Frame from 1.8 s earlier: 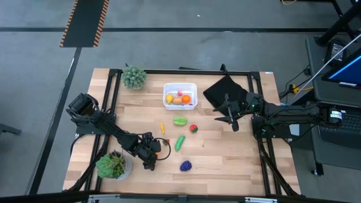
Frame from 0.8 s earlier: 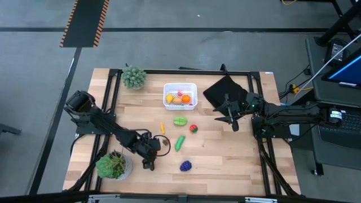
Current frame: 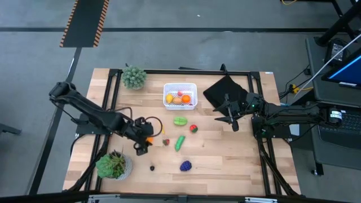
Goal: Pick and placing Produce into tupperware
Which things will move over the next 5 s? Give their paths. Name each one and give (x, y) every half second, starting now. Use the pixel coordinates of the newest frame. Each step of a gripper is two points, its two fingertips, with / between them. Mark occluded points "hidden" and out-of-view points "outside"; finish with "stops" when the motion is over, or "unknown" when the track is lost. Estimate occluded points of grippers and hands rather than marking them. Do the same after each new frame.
yellow-orange toy fruit: (148, 139) (152, 135) (157, 131) (158, 126) (158, 120) (158, 110) (158, 101) (161, 95) (168, 90) (176, 85) (172, 89)
robot's left gripper: (151, 135)/(152, 144) (156, 124)/(157, 133) (164, 126)/(163, 136) (163, 122)/(163, 131) (165, 117)/(164, 126) (164, 105)/(165, 114) (160, 93)/(164, 101) (163, 87)/(167, 94) (176, 79)/(180, 87) (179, 81)/(182, 89) (176, 86)/(177, 94)

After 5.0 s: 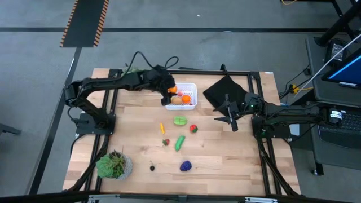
yellow-orange toy fruit: (172, 89) (175, 91) (176, 95) (177, 98) stops
robot's left gripper: (176, 86)/(177, 94) (177, 87)/(178, 96) (178, 94)/(179, 101) (177, 98)/(178, 106) (178, 95)/(178, 104) stops

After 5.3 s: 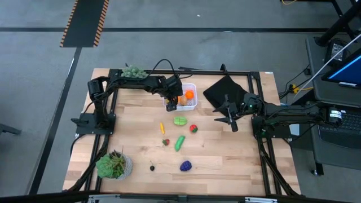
robot's left gripper: (177, 95)/(177, 103) (177, 97)/(178, 106) (177, 94)/(178, 105) (175, 90)/(175, 102) (168, 106)/(168, 119) (167, 118)/(165, 132) (166, 127)/(162, 141) stops
robot's right gripper: (214, 120)/(213, 112) (214, 120)/(213, 112) (214, 120)/(213, 112) (214, 120)/(213, 113) (214, 122)/(212, 114) (213, 131)/(211, 123) (201, 140)/(202, 132) (194, 141)/(197, 133) (194, 135)/(198, 129) stops

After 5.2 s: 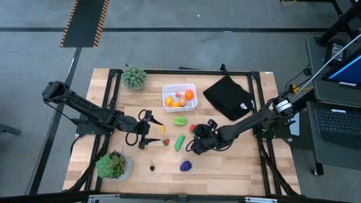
red toy tomato: (193, 129) (193, 129) (193, 129) (193, 129) (193, 129) (193, 129) (193, 129) hidden hidden (204, 103) (207, 109)
robot's left gripper: (164, 126)/(161, 140) (164, 126)/(161, 140) (163, 126)/(160, 140) (163, 126)/(160, 140) (163, 126)/(160, 140) (163, 126)/(160, 140) (163, 126)/(160, 140) (163, 126)/(160, 140) (164, 122)/(162, 136) (165, 117)/(164, 130) (166, 112)/(166, 126)
robot's right gripper: (194, 136)/(198, 130) (193, 136)/(197, 130) (191, 137)/(197, 127) (190, 134)/(197, 126) (190, 132)/(197, 124) (190, 132)/(197, 125) (191, 131)/(195, 127) (191, 130)/(195, 126) (192, 120)/(195, 114) (201, 107)/(204, 101) (204, 115)/(205, 108)

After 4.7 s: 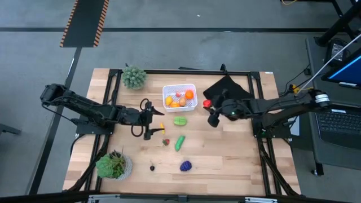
red toy tomato: (207, 104) (208, 113) (204, 114) (199, 108) (193, 99) (185, 96) (181, 93) (182, 89) (181, 90) (180, 93) (179, 94)
robot's left gripper: (165, 115)/(165, 129) (166, 112)/(167, 125) (165, 109)/(166, 122) (165, 107)/(166, 120) stops
robot's right gripper: (204, 107)/(207, 102) (204, 117)/(205, 110) (203, 118)/(202, 111) (197, 112)/(197, 106) (189, 102)/(190, 96) (182, 101)/(183, 95) (177, 96)/(179, 91) (182, 94)/(184, 88) (181, 93)/(182, 88) (182, 98)/(183, 93) (181, 99)/(182, 92)

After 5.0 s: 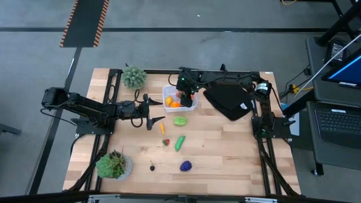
robot's left gripper: (164, 104)/(165, 117) (163, 105)/(165, 117) (163, 107)/(165, 119) (162, 113)/(161, 126) (158, 122)/(157, 136) (160, 134)/(157, 148) (163, 149)/(157, 162) (162, 156)/(153, 167) (160, 164)/(149, 172) stops
robot's right gripper: (181, 99)/(182, 92) (181, 98)/(183, 90) (188, 105)/(188, 97) (196, 117)/(196, 108) (196, 117)/(196, 108) (195, 114)/(195, 105) (195, 114)/(195, 106) (195, 115)/(195, 107) (189, 119)/(190, 111) (187, 125)/(187, 116) (187, 127)/(187, 119)

